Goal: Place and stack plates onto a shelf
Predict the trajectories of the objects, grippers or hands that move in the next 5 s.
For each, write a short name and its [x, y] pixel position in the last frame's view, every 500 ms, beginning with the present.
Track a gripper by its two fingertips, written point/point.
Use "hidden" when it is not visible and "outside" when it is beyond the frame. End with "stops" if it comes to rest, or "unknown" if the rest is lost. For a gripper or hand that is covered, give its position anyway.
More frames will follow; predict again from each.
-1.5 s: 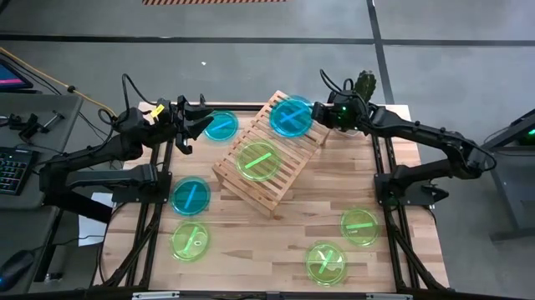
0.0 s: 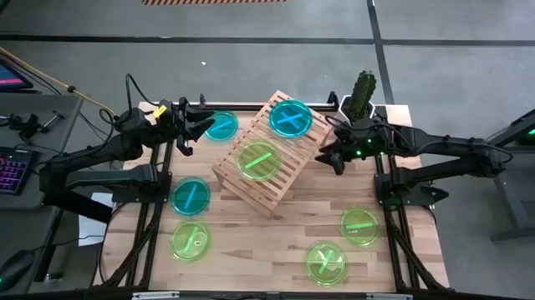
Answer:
translucent green plate: [359, 227] [359, 227] [359, 227] [359, 227] [359, 227] [359, 225] [354, 224] [344, 223] [339, 223] stops
robot's right gripper: [316, 159]/[320, 153] [351, 211]/[355, 206] [357, 211]/[364, 206] [361, 211]/[365, 202] [363, 212]/[367, 203] [363, 210]/[364, 208] [359, 206]/[359, 206] [355, 207]/[355, 207] [355, 200]/[356, 200] [350, 205]/[356, 200] [350, 211]/[356, 206]

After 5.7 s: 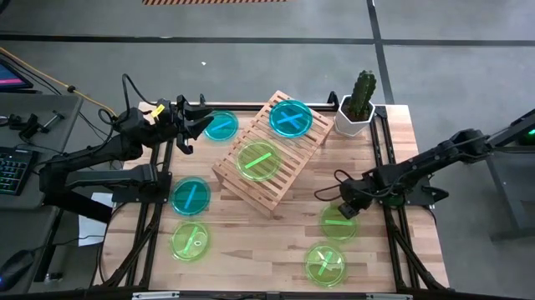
translucent green plate: [339, 223] [339, 222] [334, 222] [327, 224] [311, 216] [283, 180] [263, 159] [257, 157] stops
robot's right gripper: [349, 214]/[355, 211] [354, 211]/[354, 211] [347, 211]/[347, 211] [343, 210]/[343, 210] [329, 208]/[329, 208] [306, 170]/[306, 170] [280, 148]/[280, 148] [279, 149]/[280, 149] [281, 147]/[284, 144] [300, 157]/[303, 149] [308, 160]/[310, 155]

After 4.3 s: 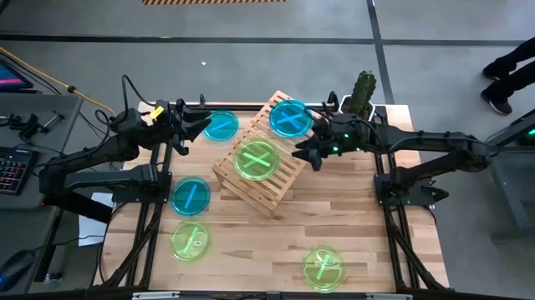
robot's left gripper: [211, 113]/[211, 119] [211, 112]/[211, 118] [214, 121]/[213, 128] [215, 126]/[213, 133] [214, 124]/[213, 130] [215, 136]/[213, 142] [201, 199]/[199, 206] [197, 222]/[192, 229] [210, 223]/[205, 228] [207, 225]/[203, 230] [203, 230]/[203, 230]
robot's right gripper: [293, 154]/[296, 147] [308, 161]/[311, 156] [307, 156]/[309, 150] [308, 147]/[311, 143] [307, 149]/[310, 143] [307, 152]/[310, 145] [308, 156]/[311, 149] [310, 157]/[314, 152] [312, 160]/[317, 154] stops

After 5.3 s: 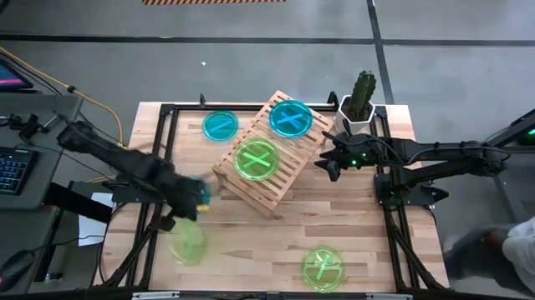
translucent green plate: [188, 242] [215, 208] [242, 174] [258, 155] stops
robot's left gripper: [195, 220]/[195, 220] [224, 160]/[224, 160] [248, 136]/[248, 136] [244, 134]/[244, 134] [245, 131]/[248, 135] [241, 110]/[245, 116] [219, 113]/[224, 118] [194, 119]/[201, 117] [199, 132]/[205, 128] [203, 132]/[209, 129] [203, 128]/[203, 128]
robot's right gripper: [315, 163]/[320, 157] [313, 161]/[318, 155] [317, 161]/[319, 154] [317, 160]/[320, 153] [317, 159]/[320, 152] [314, 145]/[316, 138] [304, 129]/[308, 126] [305, 121]/[310, 119] stops

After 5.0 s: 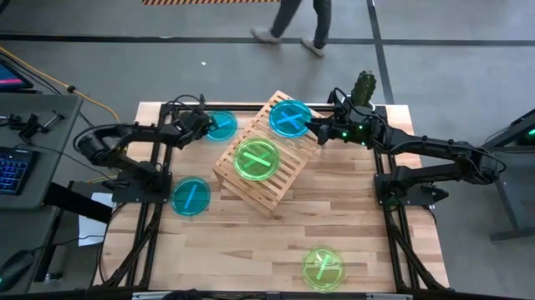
translucent blue plate: [219, 125] [216, 106] [224, 89] [270, 90] [291, 109] [291, 115] stops
robot's left gripper: [203, 128]/[203, 128] [189, 115]/[189, 115] [199, 87]/[199, 87] [256, 82]/[256, 82] [270, 102]/[270, 102] [272, 107]/[272, 107] [269, 107]/[275, 108] [263, 98]/[271, 100] [248, 112]/[251, 119] [225, 121]/[226, 130] [226, 125]/[226, 133]
robot's right gripper: [305, 124]/[311, 121] [305, 124]/[311, 121] [305, 119]/[309, 116] [318, 107]/[321, 102] [324, 107]/[326, 102] [323, 108]/[326, 103] [323, 108]/[326, 103] [323, 108]/[326, 103] [319, 120]/[321, 114] [318, 125]/[319, 118] [334, 197]/[335, 192]

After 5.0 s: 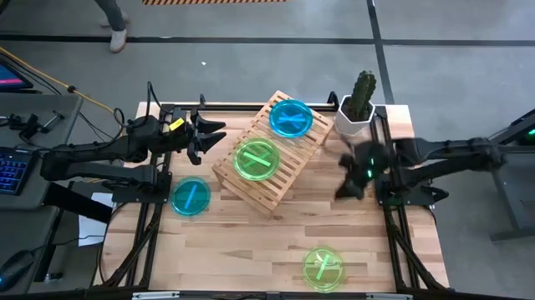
translucent green plate: [323, 268] [323, 268] [323, 268] [325, 271] [327, 274] [321, 262] [281, 196] [260, 160] stops
robot's left gripper: [226, 125]/[226, 133] [225, 121]/[226, 129] [224, 119]/[225, 127] [224, 119]/[226, 127] [224, 119]/[226, 127] [224, 119]/[225, 127] [223, 117]/[224, 125] [222, 115]/[223, 124] [221, 114]/[222, 123] [220, 114]/[222, 123] [215, 111]/[216, 121]
robot's right gripper: [334, 197]/[335, 192] [346, 244]/[351, 240] [337, 256]/[343, 253] [332, 261]/[337, 258] [337, 257]/[337, 256] [339, 253]/[339, 253] [295, 181]/[295, 181] [282, 153]/[282, 153] [276, 149]/[276, 149] [274, 151]/[277, 149] [278, 147]/[283, 143]

